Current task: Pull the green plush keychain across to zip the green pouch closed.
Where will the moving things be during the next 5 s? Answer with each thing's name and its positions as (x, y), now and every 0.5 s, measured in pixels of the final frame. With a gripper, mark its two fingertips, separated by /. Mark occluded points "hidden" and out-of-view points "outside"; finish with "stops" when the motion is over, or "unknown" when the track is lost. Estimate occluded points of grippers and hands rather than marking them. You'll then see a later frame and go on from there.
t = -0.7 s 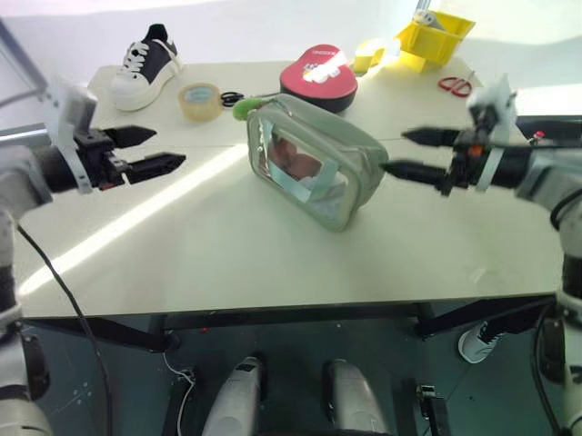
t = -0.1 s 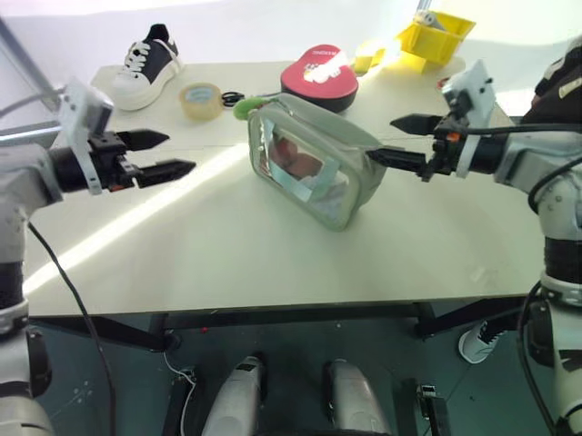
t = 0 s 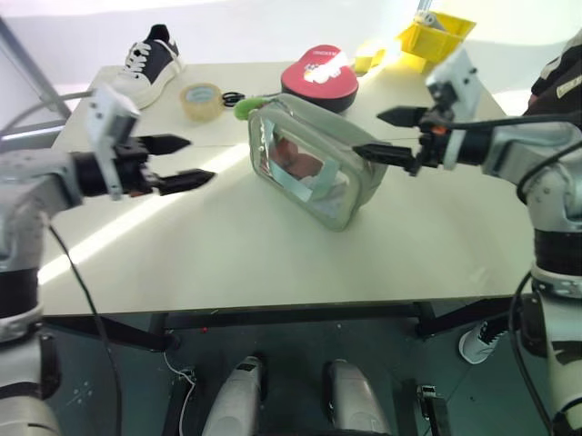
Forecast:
green pouch with clear window: (315, 161) (299, 169) (283, 178) (271, 184) (273, 184) (275, 183) (275, 176) (276, 179) (273, 182) (272, 180) (272, 177)
green plush keychain: (248, 109) (227, 131) (205, 154) (188, 172) (189, 170) (191, 169) (194, 147) (195, 161) (190, 170) (192, 149) (220, 143)
left gripper: (192, 143)/(216, 173) (187, 151)/(213, 182) (183, 159)/(210, 190) (170, 161)/(199, 193) (178, 162)/(204, 189) (186, 162)/(208, 185) (198, 150)/(207, 160) (201, 165)/(207, 173) (189, 164)/(201, 181) (191, 139)/(198, 147) (217, 135)/(225, 159)
right gripper: (376, 115)/(352, 148) (351, 132)/(333, 157) (325, 149)/(314, 167) (302, 164)/(299, 181) (321, 165)/(317, 178) (339, 166)/(334, 175) (346, 163)/(341, 171) (345, 159)/(340, 167) (342, 159)/(336, 168) stops

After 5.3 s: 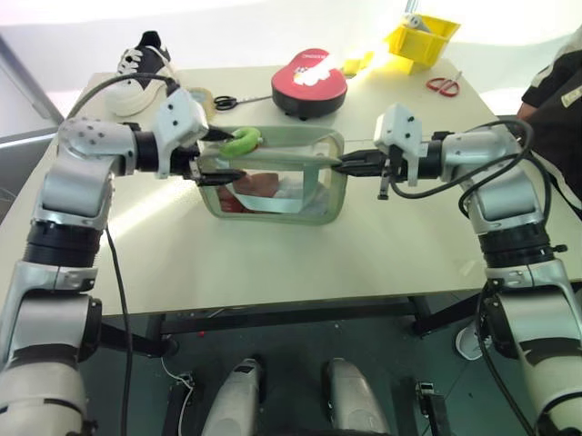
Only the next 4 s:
green pouch with clear window: (273, 175) (273, 175) (275, 175) (278, 176) (280, 177) (283, 178) stops
green plush keychain: (240, 143) (242, 140) (244, 142) (255, 137) (267, 132) (295, 123) hidden hidden (357, 214)
left gripper: (235, 136)/(246, 173) (202, 157)/(216, 189) (208, 169)/(213, 174) (210, 171)/(216, 176) (213, 173)/(218, 179) (216, 174)/(222, 180) stops
right gripper: (336, 158)/(330, 167) (338, 158)/(332, 167) (336, 155)/(332, 174) (312, 137)/(307, 163) (282, 127)/(277, 143) (307, 134)/(304, 144) (346, 188)/(344, 195) (341, 194)/(339, 203) (415, 114)/(391, 155)

